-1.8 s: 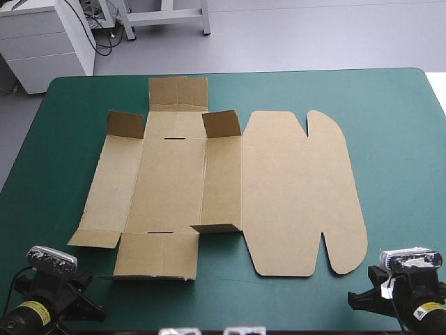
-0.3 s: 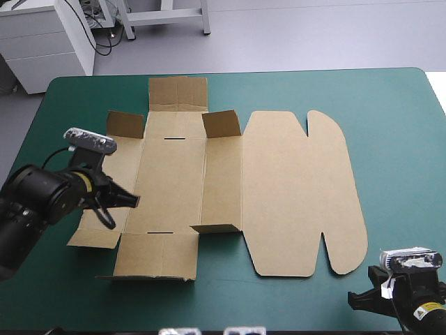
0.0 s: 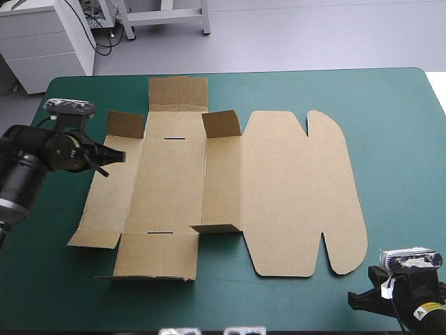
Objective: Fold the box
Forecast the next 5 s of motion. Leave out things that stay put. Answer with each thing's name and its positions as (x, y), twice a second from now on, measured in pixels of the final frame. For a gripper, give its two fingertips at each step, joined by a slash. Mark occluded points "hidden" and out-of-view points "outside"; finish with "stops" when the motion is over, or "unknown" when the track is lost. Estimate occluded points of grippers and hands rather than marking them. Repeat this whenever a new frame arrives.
brown cardboard box: (224, 187) (224, 187) (224, 187) (224, 187) (224, 187) (226, 187) (227, 186) (233, 188) (247, 174) (247, 181) (247, 180)
left gripper: (81, 149)/(87, 150) (46, 161)/(53, 168) (54, 175)/(63, 186) (54, 187)/(62, 197) (75, 200)/(89, 195) (100, 201)/(121, 191) (114, 200)/(123, 196) (129, 164)/(133, 162) (171, 103)/(174, 107) (203, 105)/(203, 110) (202, 105)/(203, 109)
right gripper: (376, 279)/(381, 278) (376, 279)/(381, 278) (376, 279)/(381, 278) (376, 279)/(381, 278) (376, 279)/(381, 278) (376, 279)/(381, 278) (376, 279)/(381, 278) (376, 279)/(381, 278) (376, 279)/(381, 278) (376, 279)/(381, 278) (374, 257)/(389, 256)

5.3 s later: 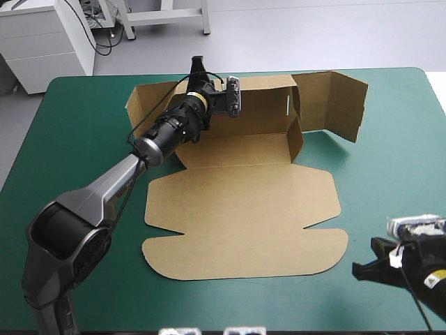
brown cardboard box: (247, 179) (247, 179) (246, 179) (245, 179) (244, 179) (241, 176) (238, 174) stops
right gripper: (373, 242)/(394, 241) (347, 134)/(375, 135) (317, 91)/(341, 95) (309, 89)/(333, 89) (305, 87)/(329, 89) (305, 101)/(327, 103) (304, 111)/(327, 112) (310, 100)/(334, 101) (319, 83)/(344, 86) (310, 85)/(333, 89) (308, 97)/(330, 99)

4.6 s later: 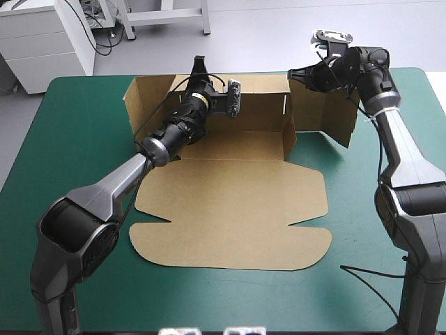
brown cardboard box: (236, 172) (235, 172) (234, 172) (228, 171) (229, 170) (228, 172) (228, 174) (230, 190) (239, 209) (244, 219) (249, 219)
left gripper: (201, 100)/(201, 104) (201, 100)/(201, 104) (201, 100)/(201, 104) (194, 100)/(194, 104) (193, 100)/(194, 104) (195, 103)/(196, 107) (197, 105)/(198, 110) (180, 126)/(180, 130) (177, 118)/(178, 123) (196, 127)/(197, 132) (201, 126)/(202, 131)
right gripper: (307, 87)/(330, 91) (309, 100)/(331, 102) (309, 113)/(331, 113) (316, 135)/(337, 132) (353, 119)/(372, 118) (351, 122)/(366, 121) (348, 125)/(358, 124) (348, 125)/(358, 124) (348, 119)/(358, 119) stops

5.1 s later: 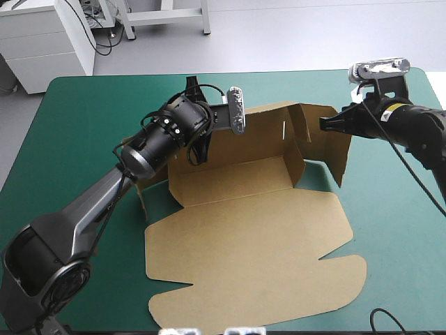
brown cardboard box: (250, 219) (263, 220) (270, 221) (270, 221) (270, 221) stops
left gripper: (202, 126)/(203, 131) (215, 134)/(216, 138) (223, 138)/(224, 142) stops
right gripper: (346, 117)/(358, 117) (339, 103)/(356, 102) (337, 91)/(358, 91) (333, 95)/(354, 95) (327, 104)/(346, 105) (322, 119)/(338, 121) (317, 134)/(330, 137) (316, 147)/(328, 144) (316, 152)/(327, 144) (307, 148)/(324, 141) (303, 147)/(316, 142)

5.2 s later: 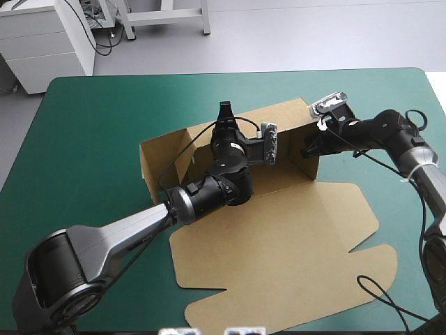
brown cardboard box: (268, 219) (268, 219) (268, 219) (277, 219) (276, 222) (274, 226) (271, 229) (261, 229) (254, 232) (252, 233) (250, 230)
left gripper: (224, 138)/(224, 142) (223, 135)/(226, 152) (223, 133)/(229, 162) (236, 131)/(243, 161) (187, 124)/(200, 147) (125, 115)/(145, 131) (64, 107)/(91, 116) (47, 128)/(76, 131) (51, 138)/(79, 141) (53, 140)/(82, 142) (55, 142)/(84, 145)
right gripper: (305, 145)/(311, 142) (305, 145)/(311, 142) (305, 144)/(311, 142) (306, 143)/(313, 141) (308, 146)/(314, 144) (309, 149)/(315, 147) (310, 153)/(316, 151) (310, 158)/(315, 156) (304, 164)/(309, 163) (297, 160)/(304, 159) (290, 147)/(299, 146)

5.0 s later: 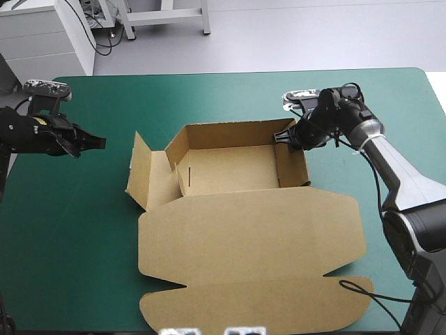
brown cardboard box: (250, 230) (250, 230) (250, 230) (250, 230) (251, 228) (257, 213) (262, 199) (251, 191) (234, 186) (224, 183) (218, 182)
left gripper: (55, 142)/(84, 145) (55, 143)/(84, 146) (56, 145)/(84, 148) (56, 145)/(84, 148) (55, 144)/(82, 147) (48, 141)/(65, 143) (41, 137)/(49, 139) (70, 128)/(74, 131) (110, 118)/(112, 121) (129, 112)/(131, 117) (132, 111)/(134, 115)
right gripper: (289, 151)/(297, 150) (295, 109)/(317, 108) (295, 109)/(318, 110) (293, 146)/(311, 144) (291, 156)/(298, 155) (302, 144)/(309, 143) (314, 132)/(321, 131) (308, 124)/(315, 123) (297, 116)/(303, 116) (288, 112)/(294, 111) (281, 110)/(287, 109)

